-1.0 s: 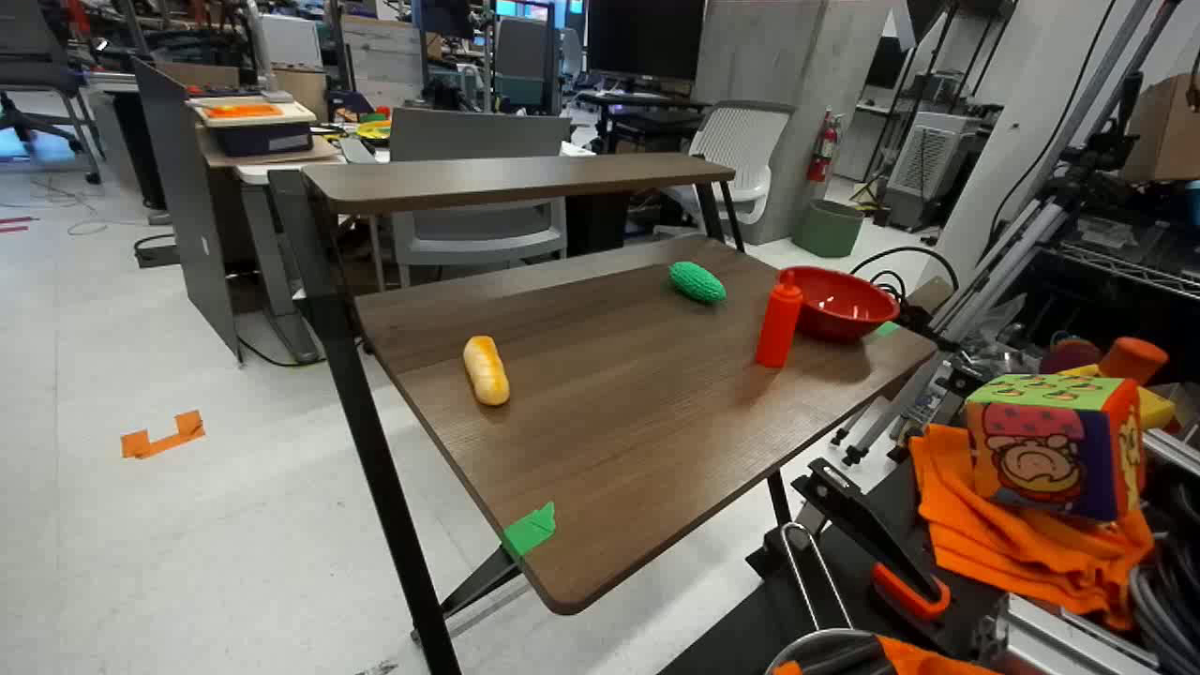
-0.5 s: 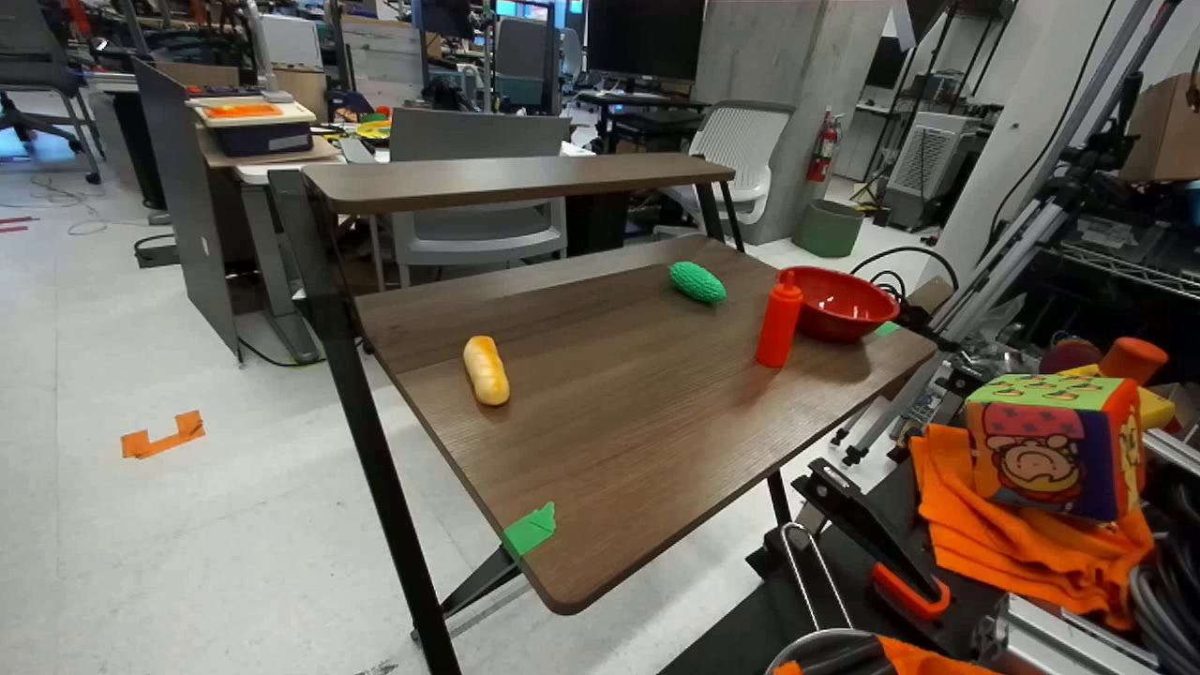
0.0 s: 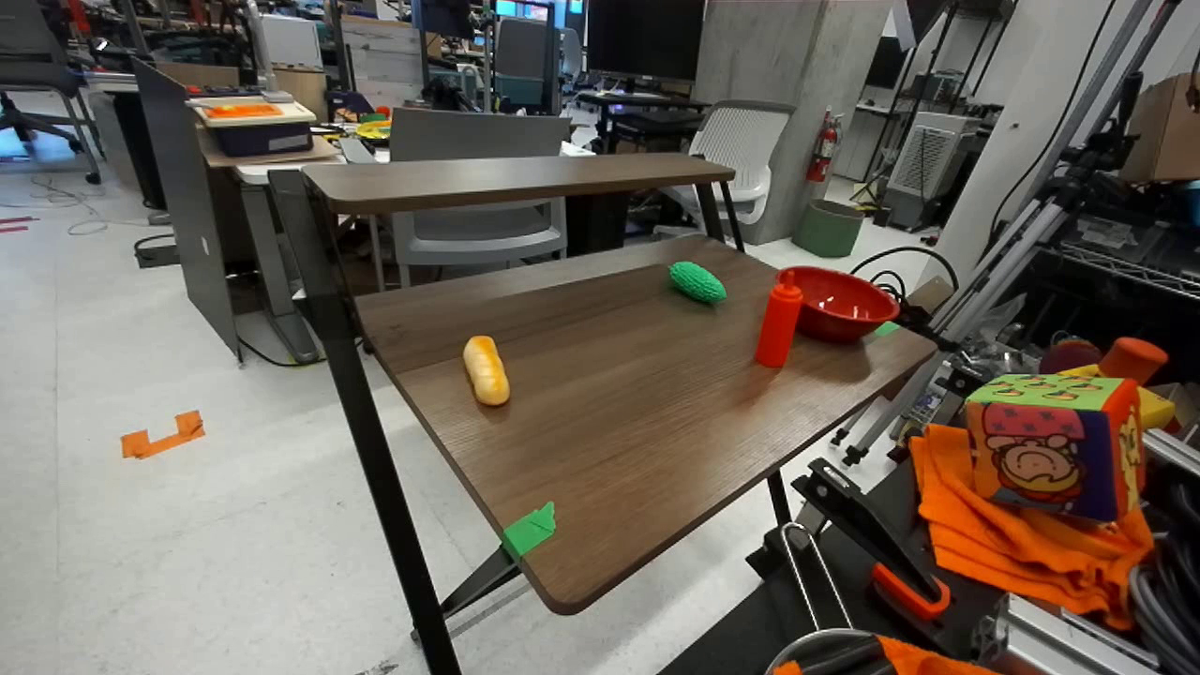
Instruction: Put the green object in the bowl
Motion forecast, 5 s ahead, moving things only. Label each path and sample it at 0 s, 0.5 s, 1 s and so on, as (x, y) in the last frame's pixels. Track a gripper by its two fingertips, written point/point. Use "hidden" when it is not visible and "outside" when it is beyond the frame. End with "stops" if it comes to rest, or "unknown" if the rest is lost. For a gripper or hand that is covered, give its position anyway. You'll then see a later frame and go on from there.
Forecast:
green bumpy toy vegetable: (698, 281) (698, 281) (698, 281) (698, 281) (698, 281) (698, 281) (698, 281) (698, 281) (697, 278) (709, 238) (739, 165)
gripper: outside outside outside (813, 60)/(747, 38) (768, 152)/(712, 155) (750, 212)/(700, 225) (742, 252)/(693, 269) (733, 271)/(684, 292) (718, 284)/(691, 296) (696, 240)/(672, 251) (752, 170)/(728, 179)

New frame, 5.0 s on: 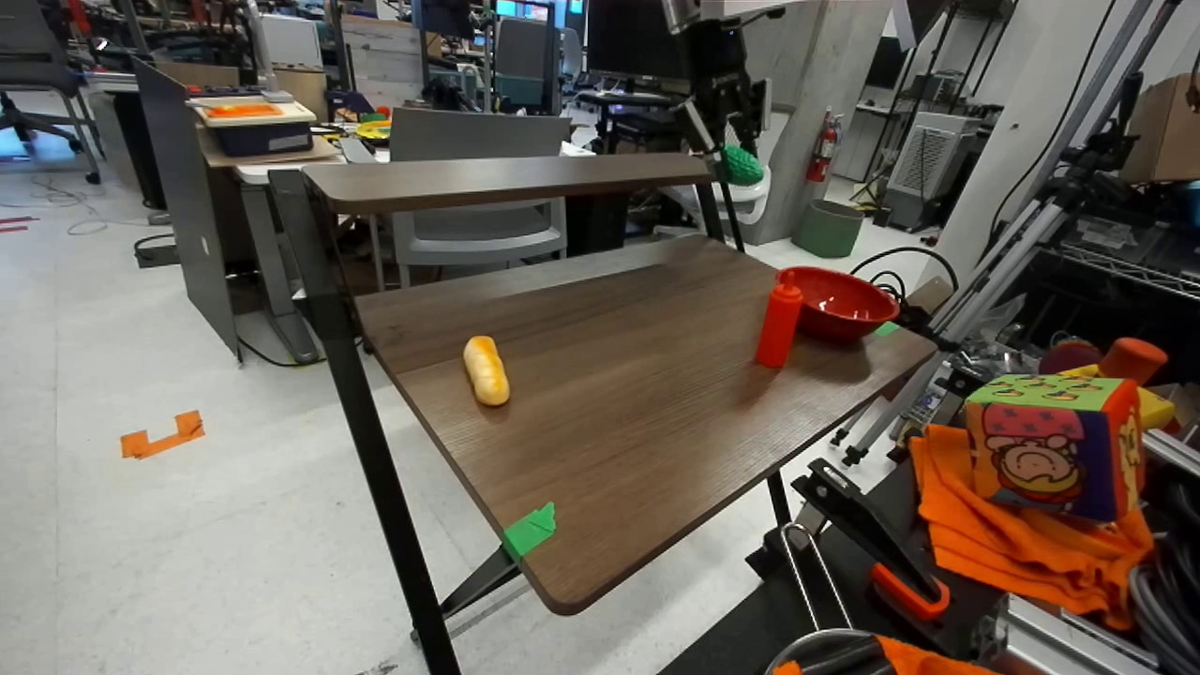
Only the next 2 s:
green bumpy toy vegetable: (739, 165) (802, 192) (851, 264) (851, 293) (851, 323)
gripper: (752, 170)/(728, 179) (812, 199)/(790, 208) (863, 269)/(840, 281) (887, 314)/(865, 326) (886, 308)/(856, 323)

